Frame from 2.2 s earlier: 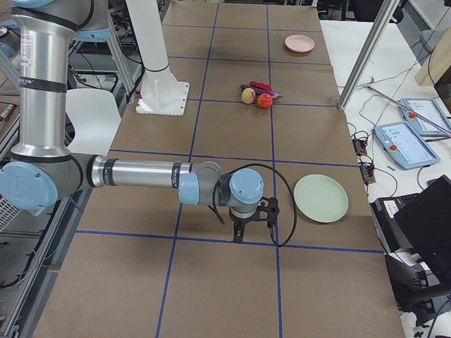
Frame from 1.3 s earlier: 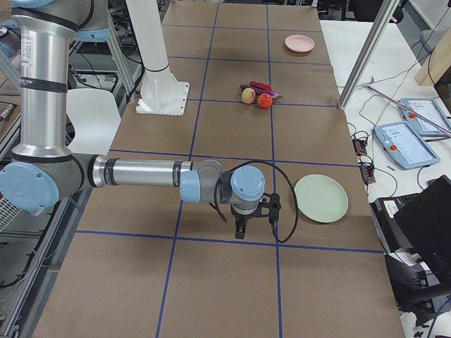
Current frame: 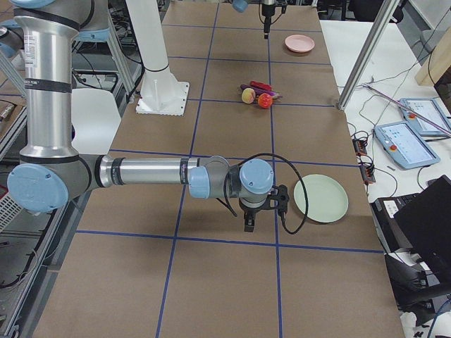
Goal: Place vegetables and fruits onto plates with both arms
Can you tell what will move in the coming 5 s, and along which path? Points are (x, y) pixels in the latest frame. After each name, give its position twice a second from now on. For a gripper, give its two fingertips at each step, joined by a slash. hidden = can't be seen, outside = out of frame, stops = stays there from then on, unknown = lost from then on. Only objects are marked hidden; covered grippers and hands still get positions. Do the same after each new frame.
red chili pepper: (261, 86) (261, 86) (261, 86) (261, 86) (261, 86) (261, 86) (261, 86) (261, 86) (263, 84) (265, 81) (270, 74)
robot's left gripper: (267, 33)/(265, 39) (266, 56)/(266, 63) (265, 72)/(265, 79) (263, 77)/(263, 84) (262, 80)/(262, 86) (261, 81)/(260, 88) (261, 81)/(260, 88) (260, 83)/(260, 89) (258, 85)/(258, 90) (260, 85)/(260, 88) (269, 78)/(269, 80)
robot's right gripper: (250, 200)/(248, 224) (251, 198)/(250, 222) (257, 191)/(256, 215) (263, 182)/(262, 205) (268, 172)/(268, 194) (272, 158)/(273, 179) (274, 154)/(274, 175) (276, 149)/(276, 169) (279, 140)/(278, 160) (281, 127)/(279, 146) (279, 109)/(278, 126)

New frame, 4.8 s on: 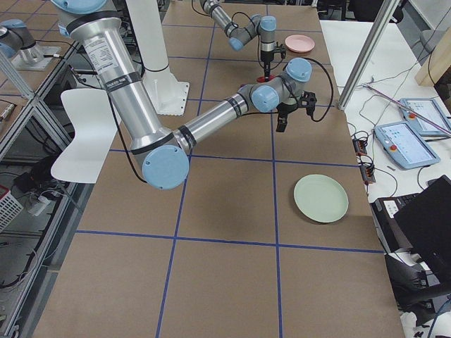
red chili pepper: (266, 79) (280, 63) (293, 48) (301, 38) (304, 32) (305, 31) (303, 36) (302, 40) (302, 44) stops
red pomegranate: hidden hidden hidden (265, 101) (265, 101) (265, 101) (265, 101) (265, 101) (265, 102) (267, 98) (274, 94)
robot's left gripper: (266, 80)/(266, 83) (278, 68)/(278, 70) (291, 51)/(291, 53) (298, 37)/(298, 39) (301, 32)/(302, 34) (303, 30)/(303, 33) (300, 36)/(300, 39) (299, 37)/(299, 43) (300, 33)/(300, 44) (301, 33)/(300, 44) (302, 40)/(302, 50)
robot's right gripper: (280, 114)/(278, 132) (279, 101)/(277, 116) (278, 91)/(275, 105) (272, 90)/(269, 102) (268, 91)/(265, 103) (266, 93)/(262, 105) (265, 94)/(262, 106) (265, 94)/(262, 105) (267, 94)/(264, 106) (268, 96)/(266, 105) (276, 87)/(273, 97)

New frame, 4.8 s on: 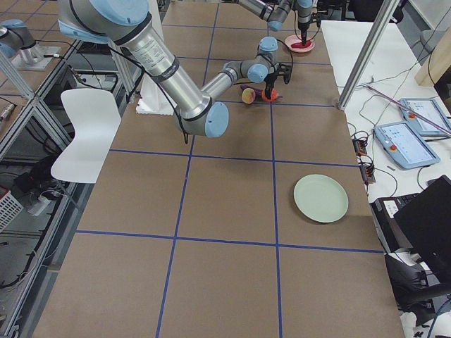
purple eggplant: (260, 92) (260, 92) (260, 92) (260, 92) (260, 92) (260, 92) (260, 92) (264, 89) (267, 87) (272, 84) (278, 77)
red pomegranate: (269, 95) (285, 93) (294, 107) (303, 123) (311, 139) (318, 154) (321, 167) (321, 175) (321, 182) (319, 185) (316, 183)
robot's left gripper: (302, 36)/(302, 46) (295, 53)/(295, 61) (277, 70)/(279, 79) (268, 80)/(269, 89) (266, 85)/(267, 94) (267, 86)/(268, 96) (264, 89)/(265, 99) (264, 93)/(264, 99) (268, 92)/(268, 95) (277, 85)/(277, 88) (282, 80)/(282, 84)
robot's right gripper: (272, 89)/(269, 99) (287, 86)/(285, 97) (298, 100)/(297, 111) (304, 115)/(304, 126) (313, 132)/(315, 143) (320, 146)/(323, 157) (323, 160)/(326, 171) (323, 169)/(327, 180) (324, 178)/(328, 189) (319, 179)/(324, 190) (316, 169)/(322, 184)

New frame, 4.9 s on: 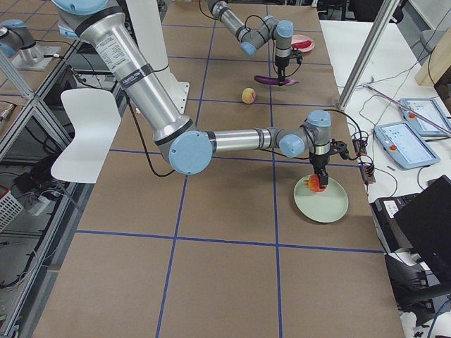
purple eggplant: (275, 81) (285, 69) (296, 56) (305, 44) (312, 33) (316, 21) (311, 27) (305, 33) (304, 38) stops
robot's left gripper: (280, 82)/(280, 85) (288, 74)/(288, 77) (300, 58)/(301, 61) (310, 46)/(310, 50) (316, 31)/(317, 36) (320, 21)/(321, 25) (315, 29)/(316, 33) (309, 33)/(310, 38) (309, 30)/(309, 39) (312, 23)/(313, 35) (315, 19)/(316, 31)
robot's right gripper: (317, 174)/(322, 186) (315, 157)/(321, 173) (309, 134)/(311, 151) (296, 115)/(295, 130) (284, 102)/(281, 116) (275, 91)/(271, 103) (272, 87)/(268, 100) (272, 85)/(268, 98) (270, 85)/(265, 98) (261, 85)/(257, 98) (254, 87)/(250, 99)

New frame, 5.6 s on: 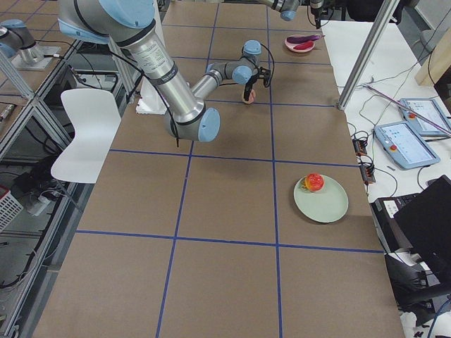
yellow-pink peach: (248, 96) (248, 96) (248, 96) (248, 96) (248, 96) (248, 96) (249, 95) (252, 91) (256, 88) (263, 90) (277, 102)
robot's left gripper: (316, 18)/(317, 29) (315, 17)/(317, 29) (315, 17)/(317, 29) (315, 17)/(316, 29) (315, 18)/(316, 29) (315, 18)/(316, 29) (315, 17)/(316, 29) (315, 17)/(316, 29) (316, 18)/(317, 29) (311, 20)/(312, 30) (293, 17)/(292, 26)
robot's right gripper: (250, 88)/(247, 100) (250, 90)/(247, 101) (250, 89)/(247, 101) (250, 88)/(247, 100) (250, 89)/(247, 101) (249, 89)/(247, 100) (249, 88)/(247, 100) (250, 89)/(247, 100) (253, 83)/(250, 94) (262, 81)/(259, 93) (274, 89)/(273, 100)

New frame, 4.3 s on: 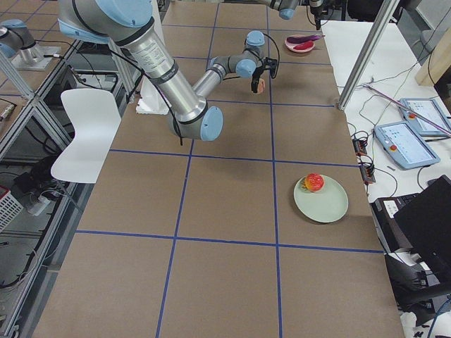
yellow-pink peach: (258, 86) (272, 97) (286, 109) (299, 129) (312, 159) (319, 184) (316, 197) (318, 203) (317, 206) stops
robot's left gripper: (316, 19)/(317, 30) (298, 18)/(298, 27) (290, 17)/(290, 26) (286, 18)/(286, 26) (286, 18)/(284, 26) (287, 9)/(284, 17) (287, 5)/(284, 12) (287, 4)/(283, 12) (287, 4)/(283, 12) (287, 3)/(284, 11) outside/(279, 6)
robot's right gripper: (258, 81)/(255, 92) (269, 85)/(267, 96) (284, 102)/(285, 113) (302, 124)/(307, 136) (315, 155)/(325, 170) (315, 179)/(325, 195) (310, 189)/(320, 206) (312, 197)/(323, 212) (318, 183)/(328, 200) (319, 161)/(327, 179) (299, 143)/(305, 162)

